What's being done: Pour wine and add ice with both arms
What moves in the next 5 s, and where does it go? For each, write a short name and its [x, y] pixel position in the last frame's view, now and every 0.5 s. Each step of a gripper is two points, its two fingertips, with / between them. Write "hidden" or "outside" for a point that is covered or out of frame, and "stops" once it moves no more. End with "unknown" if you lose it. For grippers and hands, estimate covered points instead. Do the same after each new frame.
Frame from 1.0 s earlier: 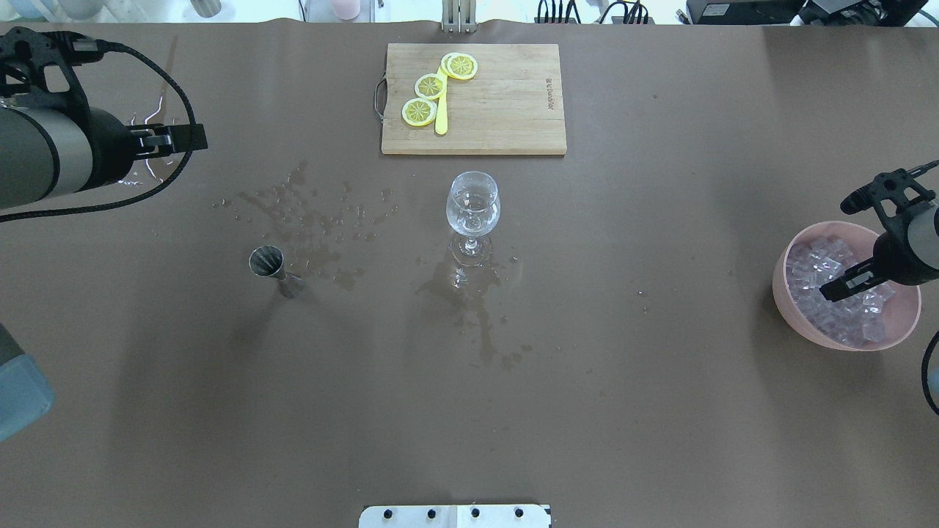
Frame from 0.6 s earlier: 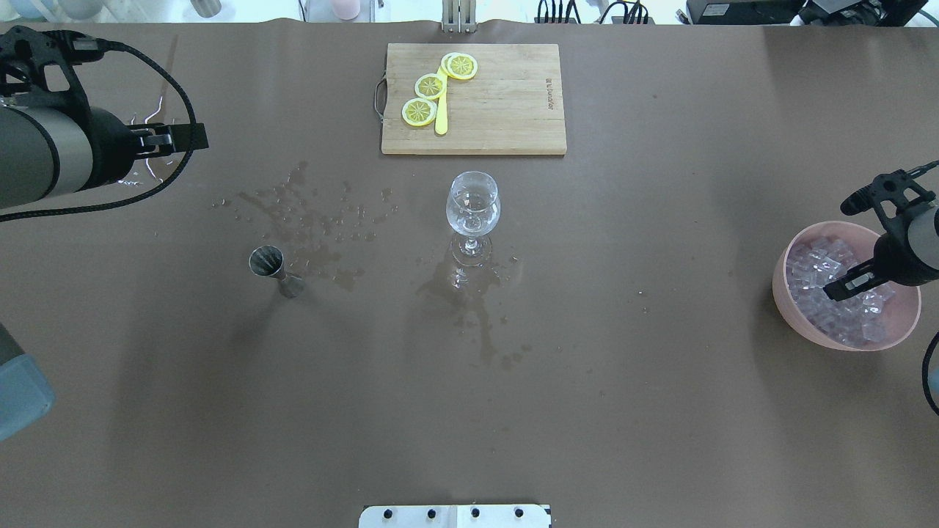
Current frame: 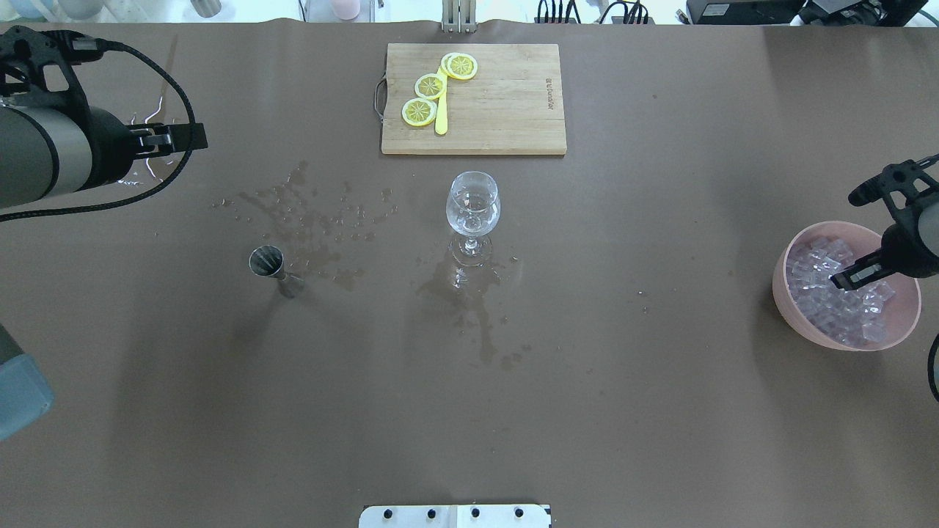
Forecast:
clear ice cube: [835, 285] [818, 236] [800, 187] [719, 174] [620, 169] [565, 172] [516, 175] [483, 185] [476, 205] [472, 215] [472, 213]
robot's left gripper: [130, 140]/[200, 136] [113, 130]/[184, 125] [16, 78]/[89, 84] outside/[2, 108] outside outside outside outside outside outside outside
robot's right gripper: [836, 283]/[852, 275] [850, 244]/[865, 237] [804, 184]/[820, 181] [710, 140]/[727, 143] [608, 156]/[627, 160] [520, 183]/[540, 186] [494, 179]/[513, 182] [472, 165]/[492, 169] [464, 165]/[495, 168] [454, 162]/[516, 168] [564, 154]/[624, 155]

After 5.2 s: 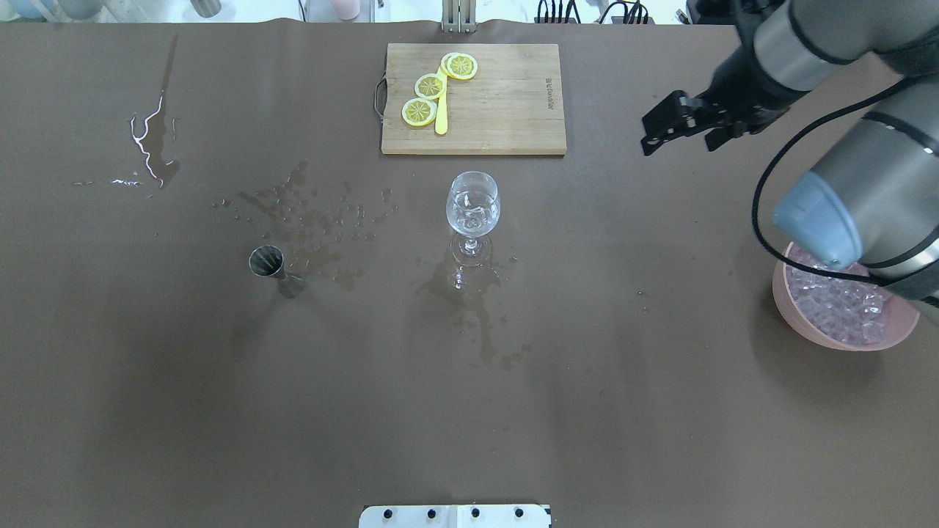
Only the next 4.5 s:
robot's right gripper: [652, 150]/[710, 145] [865, 151]/[922, 131] outside outside outside outside stops

